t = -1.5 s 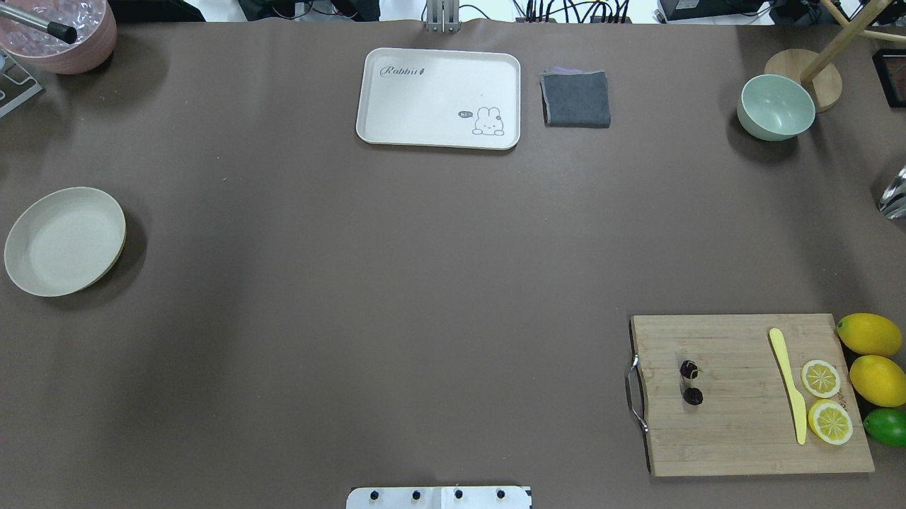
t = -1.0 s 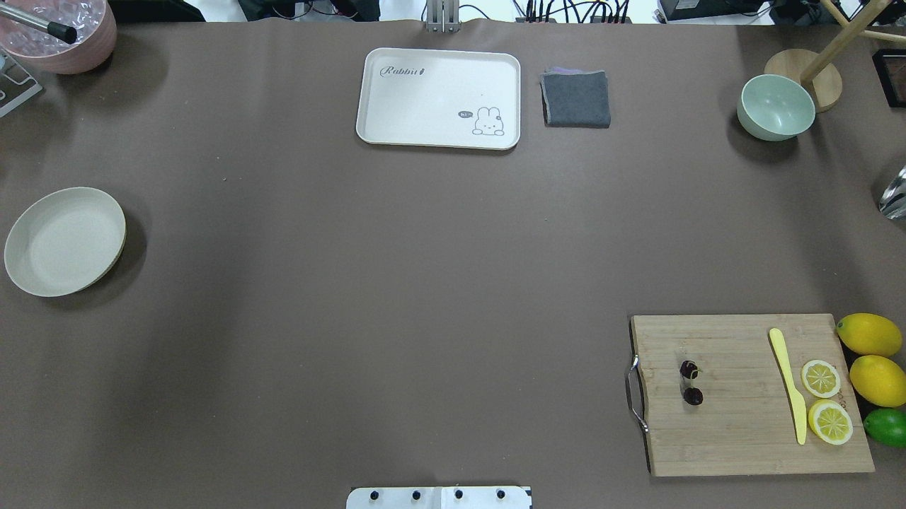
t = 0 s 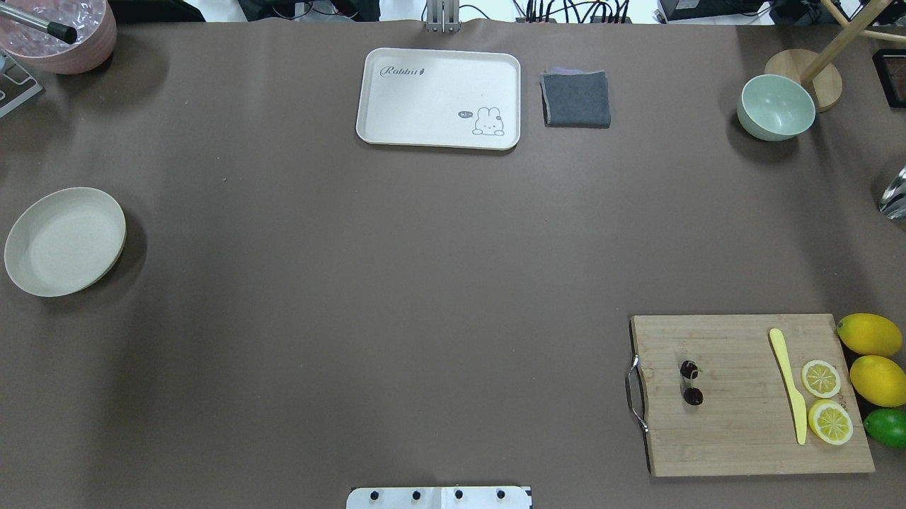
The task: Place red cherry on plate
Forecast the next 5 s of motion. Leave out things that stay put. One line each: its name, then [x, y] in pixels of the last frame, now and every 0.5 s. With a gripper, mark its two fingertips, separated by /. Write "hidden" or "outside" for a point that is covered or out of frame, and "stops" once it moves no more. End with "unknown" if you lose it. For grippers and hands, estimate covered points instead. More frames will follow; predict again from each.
round cream plate: [65, 242] [65, 242] [65, 242] [65, 242] [67, 242] [72, 236] [78, 203] [112, 129] [284, 168] [422, 214] [441, 233]
robot's left gripper: outside outside outside/[25, 226] [5, 237]/[41, 237] [24, 244]/[42, 245] [39, 245]/[44, 245] [30, 214]/[32, 214] [60, 151]/[62, 149] [218, 173]/[221, 172] [357, 229]/[360, 228] [385, 247]/[388, 246]

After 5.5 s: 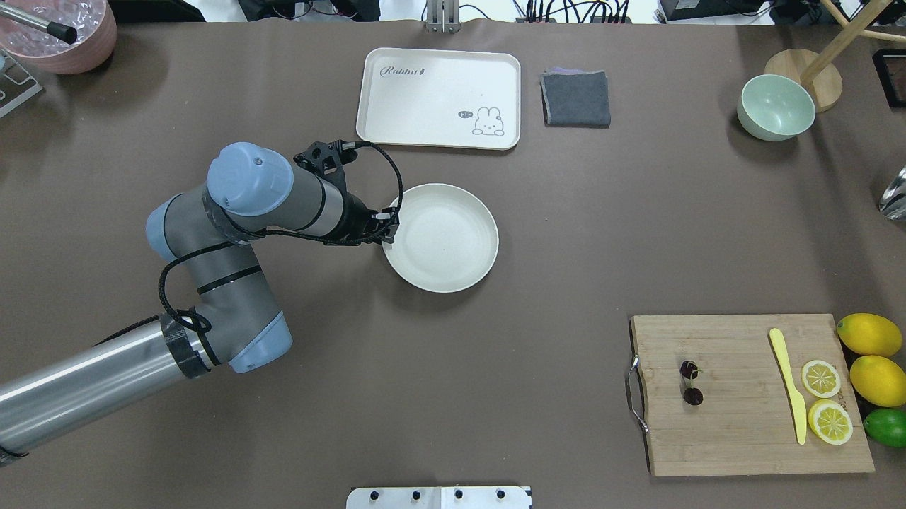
pair of dark red cherries: [691, 383] [691, 383] [691, 383] [691, 383] [691, 383] [691, 383] [691, 383] [691, 383] [691, 383] [696, 379] [717, 330]
robot's left gripper: [377, 252]/[396, 247] [322, 227]/[368, 211] [175, 177]/[222, 163] [32, 166]/[76, 157] outside/[18, 164] outside/[8, 167] outside outside outside/[6, 168] outside/[19, 159] outside/[25, 153]
robot's right gripper: outside outside outside [844, 170]/outside [703, 268]/[767, 267] [652, 357]/[713, 356] [674, 371]/[733, 369] [677, 368]/[730, 367] [687, 367]/[715, 367] [701, 363]/[703, 363] [727, 316]/[728, 316]

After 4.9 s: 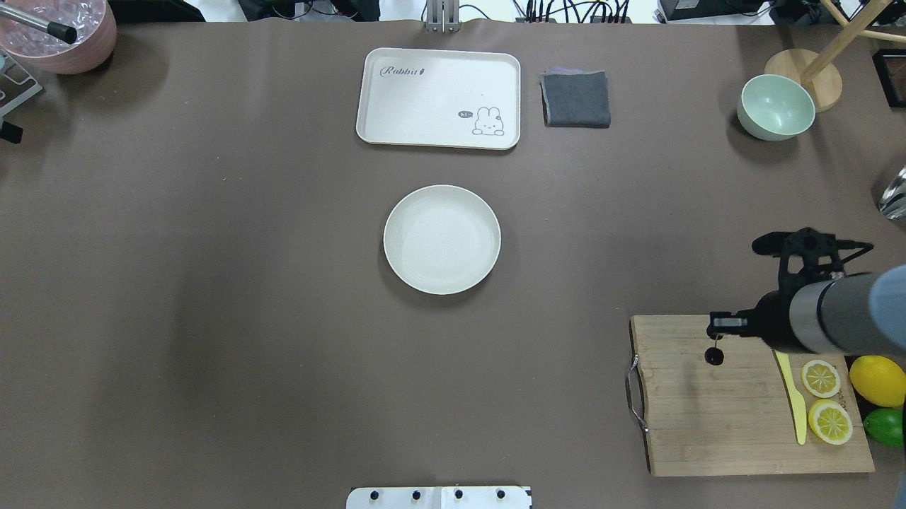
pair of dark red cherries: [713, 344] [739, 247] hidden hidden hidden hidden hidden hidden hidden hidden [440, 264]
robot's left gripper: outside/[25, 154] outside/[25, 154] outside/[25, 153] outside/[23, 152] outside/[20, 151] outside/[19, 150] outside/[18, 150] outside/[19, 148] outside/[17, 154] outside outside
robot's right gripper: [719, 327]/[721, 327] [752, 225]/[754, 225] [650, 132]/[652, 132] [497, 151]/[499, 151] [446, 196]/[447, 196] [436, 231]/[438, 231] [442, 246]/[443, 246] [419, 240]/[448, 241] [480, 186]/[540, 190] [695, 127]/[757, 121] [890, 128]/outside

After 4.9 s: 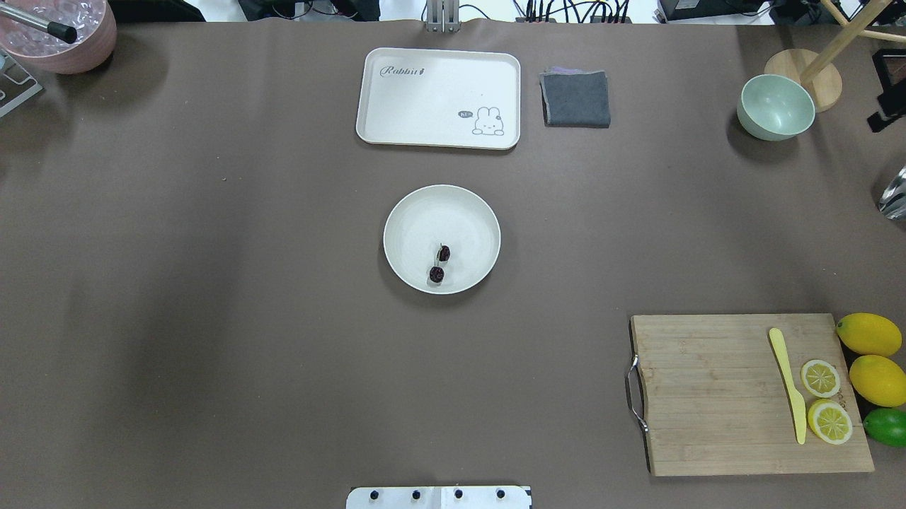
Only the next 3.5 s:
robot's left gripper: outside outside outside outside/[5, 182] outside outside stops
robot's right gripper: [869, 126]/outside outside outside outside outside outside outside outside

